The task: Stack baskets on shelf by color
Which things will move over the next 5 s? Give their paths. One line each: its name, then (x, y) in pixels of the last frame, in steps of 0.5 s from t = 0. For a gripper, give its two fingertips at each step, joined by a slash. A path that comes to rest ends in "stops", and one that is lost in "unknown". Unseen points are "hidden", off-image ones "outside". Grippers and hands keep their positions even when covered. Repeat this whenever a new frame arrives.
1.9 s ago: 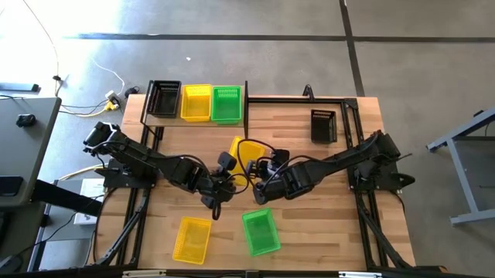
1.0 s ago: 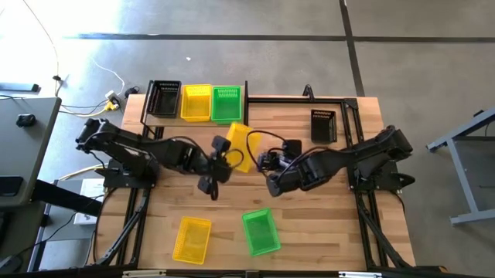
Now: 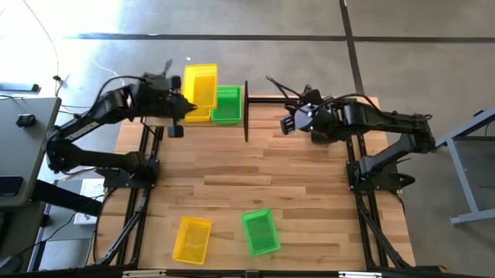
yellow plastic basket: (200, 86) (198, 91) (197, 94) stops
robot's left gripper: (197, 108)/(197, 108) (190, 108)/(190, 108) (194, 109)/(194, 109) (193, 106)/(193, 109) (190, 103)/(191, 110) (197, 108)/(198, 115) (212, 100)/(213, 108) (211, 96)/(212, 104) stops
robot's right gripper: (288, 108)/(296, 105) (291, 102)/(298, 99) (291, 101)/(298, 98) (291, 101)/(298, 98) (294, 96)/(302, 93) (316, 88)/(323, 88) (328, 97)/(335, 96) (330, 114)/(337, 113) (330, 127)/(336, 126) stops

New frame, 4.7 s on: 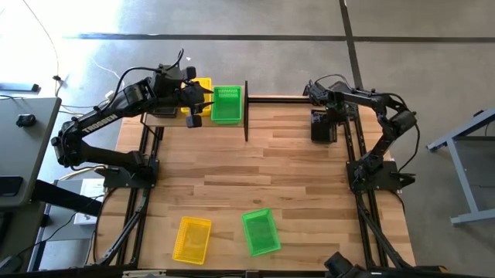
black plastic basket: (323, 126) (318, 125) (310, 126) (291, 139) (268, 155) (250, 156) (231, 158) (229, 159) (227, 163) (215, 151) (203, 138)
robot's left gripper: (213, 94)/(214, 102) (214, 95)/(215, 103) (223, 110)/(223, 118) (228, 127)/(227, 135) (227, 152)/(225, 160) (223, 166)/(220, 174) (221, 175)/(218, 183) (223, 177)/(220, 184) (220, 179)/(218, 182) (217, 184)/(217, 185) (204, 177)/(204, 177)
robot's right gripper: (332, 127)/(337, 127) (333, 125)/(333, 125) (323, 121)/(323, 121) (303, 138)/(303, 138) (280, 157)/(280, 157) (255, 155)/(255, 155) (245, 155)/(245, 155) (243, 157)/(243, 157) (241, 165)/(241, 165) (238, 166)/(242, 165) (238, 157)/(244, 156)

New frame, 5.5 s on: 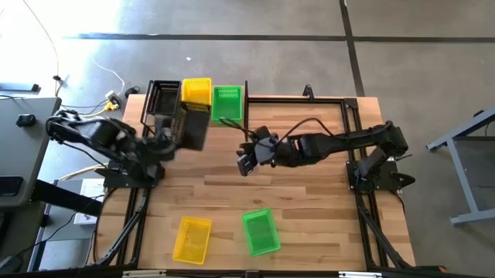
black plastic basket: (190, 126) (172, 102) (164, 91) (162, 89) (160, 87) (165, 92) (166, 95) (165, 98) stops
robot's left gripper: (183, 147)/(183, 147) (165, 121)/(165, 121) (154, 113)/(154, 113) (157, 109)/(157, 109) (153, 108)/(153, 108) (156, 109)/(156, 109) (160, 110)/(160, 110) (159, 108)/(159, 110) (157, 103)/(157, 109) (171, 116)/(172, 122) (172, 133)/(173, 138)
robot's right gripper: (238, 152)/(243, 148) (238, 136)/(242, 132) (241, 123)/(245, 119) (245, 117)/(247, 113) (246, 118)/(248, 113) (246, 118)/(248, 113) (246, 118)/(248, 113) (246, 118)/(248, 113) (246, 118)/(248, 113) (246, 118)/(248, 113) (252, 143)/(256, 139)

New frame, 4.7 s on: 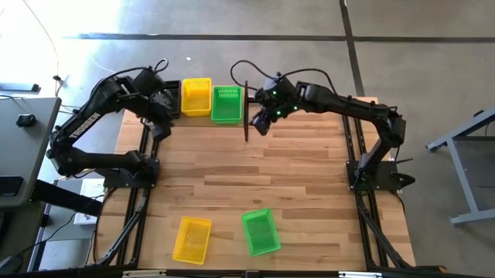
green plastic basket: (261, 232) (261, 232) (261, 232) (261, 232) (261, 232) (253, 212) (243, 186) (233, 160) (228, 123) (225, 91) (227, 93)
robot's left gripper: (172, 121)/(174, 126) (171, 140)/(171, 145) (176, 146)/(176, 151) (176, 147)/(176, 152) (176, 147)/(176, 152) (176, 147)/(176, 152) (176, 146)/(176, 151) (176, 141)/(177, 147) stops
robot's right gripper: (249, 125)/(252, 120) (253, 158)/(257, 154) (265, 192)/(271, 189) (269, 216)/(275, 213) (272, 223)/(278, 220) (274, 223)/(274, 223) (261, 207)/(261, 207) (245, 156)/(245, 156) (246, 112)/(246, 112) (238, 87)/(238, 87) (240, 93)/(240, 93)

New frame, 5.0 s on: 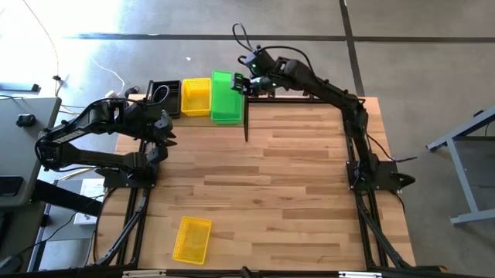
green plastic basket: (227, 93) (230, 95) (229, 99) (228, 101) stops
robot's left gripper: (176, 138)/(177, 144) (176, 138)/(177, 144) (176, 138)/(177, 144) (176, 138)/(177, 144) (175, 137)/(176, 142) (173, 156)/(174, 162) (175, 190)/(174, 196) (173, 224)/(170, 231) (177, 239)/(174, 248) (184, 251)/(182, 260) (185, 255)/(183, 264)
robot's right gripper: (240, 93)/(240, 93) (243, 95)/(243, 95) (242, 97)/(242, 97) (239, 94)/(243, 95) (232, 90)/(236, 90) (228, 106)/(232, 104) (225, 120)/(229, 117) (227, 125)/(230, 122) (230, 126)/(233, 123) (233, 128)/(236, 124) (234, 128)/(237, 125)

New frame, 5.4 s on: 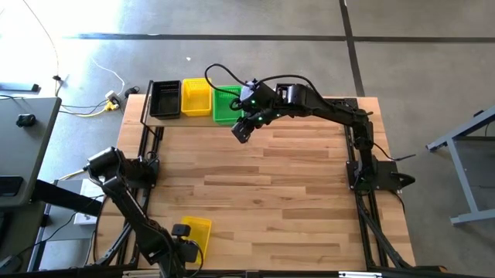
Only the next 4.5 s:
yellow plastic basket: (192, 240) (195, 239) (211, 232) (215, 198) (202, 145) (184, 88) (189, 84) (194, 89) (195, 93) (196, 95)
robot's left gripper: (185, 255)/(184, 262) (187, 260)/(187, 261) (203, 251)/(203, 251) (207, 217)/(207, 217) (196, 165)/(196, 165) (180, 113)/(180, 113) (185, 100)/(185, 100) (190, 103)/(190, 103) stops
robot's right gripper: (235, 129)/(238, 125) (238, 132)/(241, 128) (251, 130)/(253, 125) (259, 125)/(261, 120) (260, 117)/(263, 113) (261, 112)/(263, 107) (259, 108)/(261, 104) stops

